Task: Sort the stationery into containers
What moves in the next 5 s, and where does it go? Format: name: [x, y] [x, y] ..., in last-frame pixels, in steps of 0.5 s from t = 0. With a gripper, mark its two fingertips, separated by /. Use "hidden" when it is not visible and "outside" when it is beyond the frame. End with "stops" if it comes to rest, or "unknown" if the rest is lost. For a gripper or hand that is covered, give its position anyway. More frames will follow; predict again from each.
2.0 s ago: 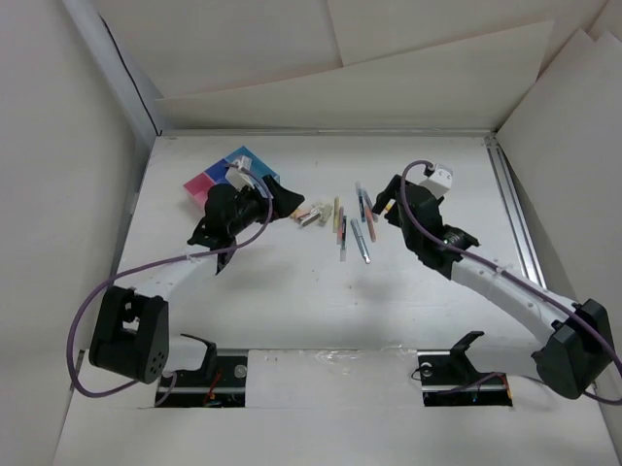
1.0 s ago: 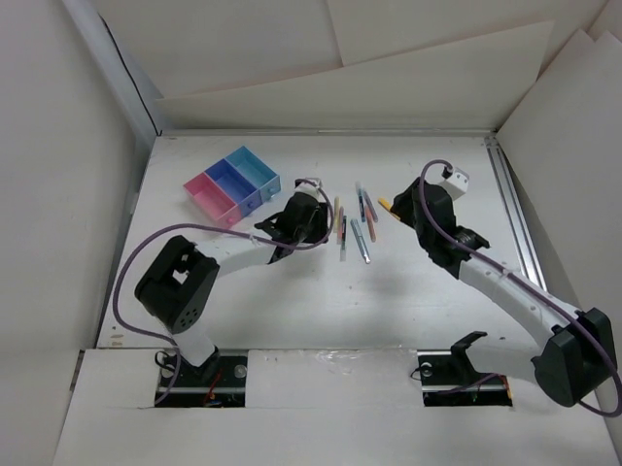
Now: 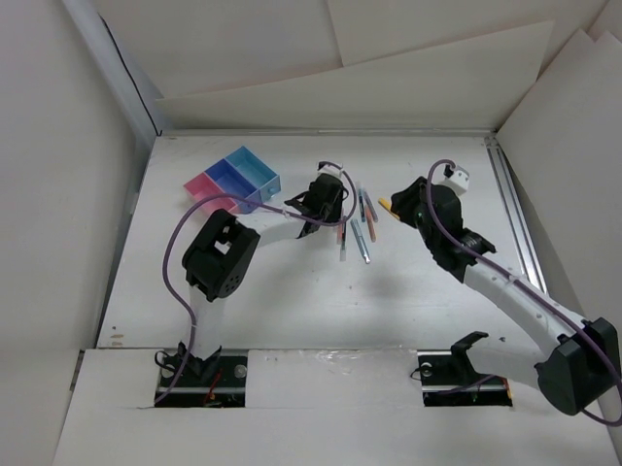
robot's left gripper: [325, 210]/[336, 211] [322, 207]/[333, 209] [323, 209]/[331, 211] [326, 199]/[331, 199] [262, 154]/[266, 151] [254, 169]/[258, 165] [252, 177]/[261, 170] [292, 221]/[315, 220] [293, 218]/[316, 219] [293, 215]/[317, 217] [305, 218]/[314, 219]
robot's right gripper: [395, 195]/[405, 200] [395, 194]/[405, 199] [394, 194]/[404, 200] [395, 193]/[405, 198] [391, 190]/[398, 194] [385, 198]/[391, 201] stops

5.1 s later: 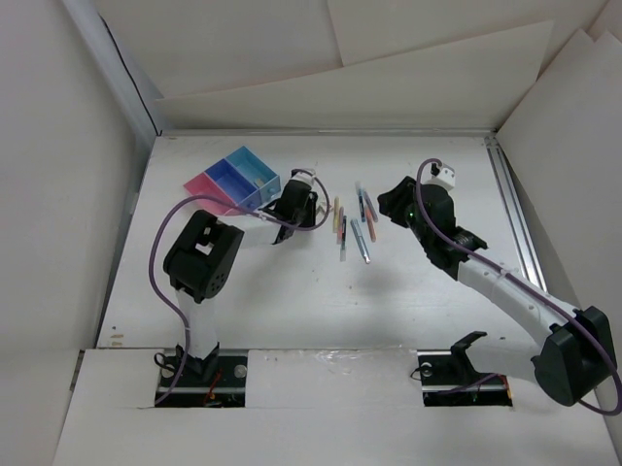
robot's left gripper: [306, 218]/[314, 219] [313, 235]/[322, 236] [266, 177]/[274, 172] [253, 174]/[259, 168] [250, 175]/[260, 166] [248, 178]/[263, 164] [263, 174]/[277, 166] [286, 212]/[304, 210] [290, 207]/[306, 207] [299, 207]/[305, 207] [294, 183]/[301, 181]

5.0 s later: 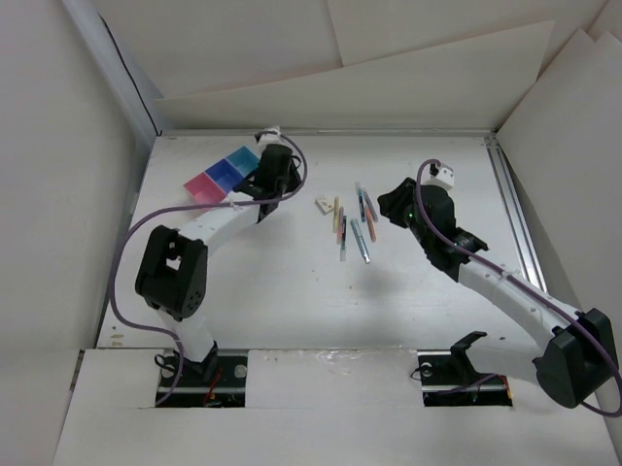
small white staple box: [324, 205] [324, 205] [324, 205] [324, 205] hidden hidden hidden hidden hidden hidden [250, 177]
robot's left gripper: [290, 178]/[297, 176] [251, 154]/[256, 150] [246, 162]/[254, 156] [254, 175]/[269, 165] [311, 204]/[326, 197] [315, 204]/[330, 197] [318, 203]/[330, 198] [313, 205]/[320, 202] [260, 158]/[266, 152] [249, 165]/[256, 160] [243, 167]/[256, 157]

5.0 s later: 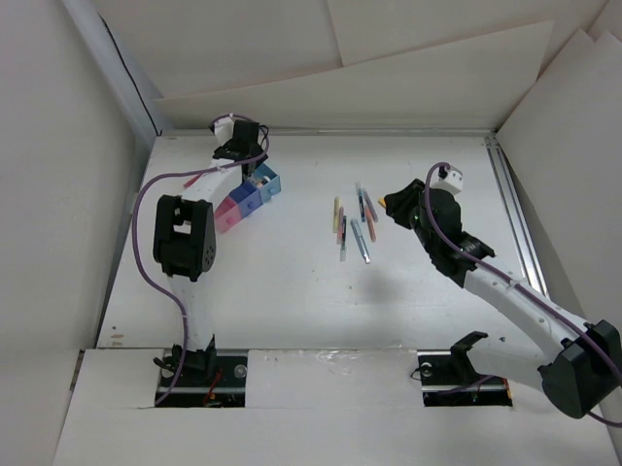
light blue utility knife: [361, 241] [361, 241] [361, 241] [361, 241] [360, 241] [360, 242] [355, 245] [328, 235] [280, 210] [233, 185] [233, 185]
robot's left gripper: [243, 168]/[256, 158] [336, 194]/[339, 193] [348, 242]/[361, 241] [351, 239]/[367, 238] [357, 237]/[366, 236] [351, 241]/[362, 241] [354, 241]/[359, 241] [354, 225]/[359, 224] [259, 172]/[263, 169] [227, 182]/[230, 178] [224, 184]/[235, 173]
robot's right gripper: [387, 196]/[394, 199] [396, 197]/[396, 197] [411, 193]/[411, 193] [412, 194]/[412, 194] [412, 193]/[412, 193] [411, 193]/[411, 193] [412, 192]/[412, 192] [412, 192]/[412, 192] [408, 193]/[408, 193] stops

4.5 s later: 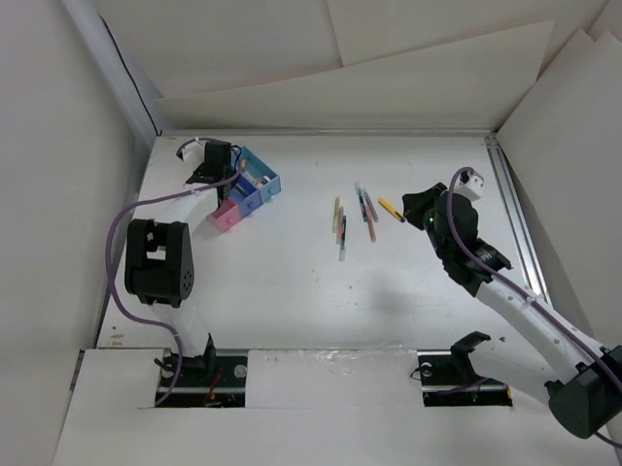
robot's left gripper: [227, 182]/[230, 178] [224, 184]/[235, 173] [332, 189]/[346, 185] [390, 219]/[407, 219] [392, 216]/[409, 215] [391, 215]/[398, 215] [379, 220]/[385, 220] [380, 218]/[387, 217] [379, 214]/[386, 213] stops
robot's right gripper: [406, 195]/[406, 195] [405, 195]/[405, 195] [408, 195]/[408, 195] [444, 184]/[446, 187] [439, 187]/[443, 191] [438, 187]/[442, 191] [436, 188]/[436, 188] [426, 214]/[426, 214] [413, 207]/[413, 207] [410, 203]/[410, 203] [408, 206]/[408, 206]

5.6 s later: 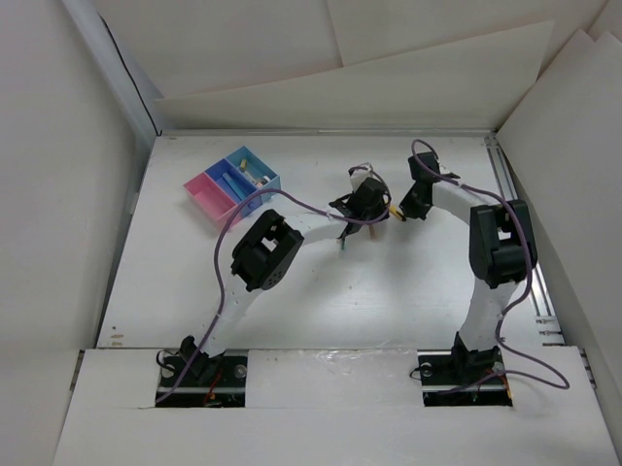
yellow utility knife: [392, 209] [390, 210] [390, 210] [388, 210] [383, 213] [375, 222] [314, 204] [243, 180] [228, 179] hidden hidden
robot's left gripper: [379, 213]/[386, 211] [379, 212]/[388, 210] [382, 208]/[392, 206] [388, 207]/[392, 206] [382, 210]/[385, 210] [374, 221]/[377, 221] [345, 193]/[348, 192] [234, 176]/[236, 174] [225, 179]/[227, 176] [231, 176]/[239, 168] [325, 215]/[331, 214]
robot's right gripper: [407, 215]/[407, 215] [404, 229]/[404, 229] [432, 193]/[434, 195] [430, 196]/[434, 199] [430, 194]/[434, 197] [428, 194]/[433, 198] [424, 195]/[428, 198] [392, 208]/[396, 210] stops

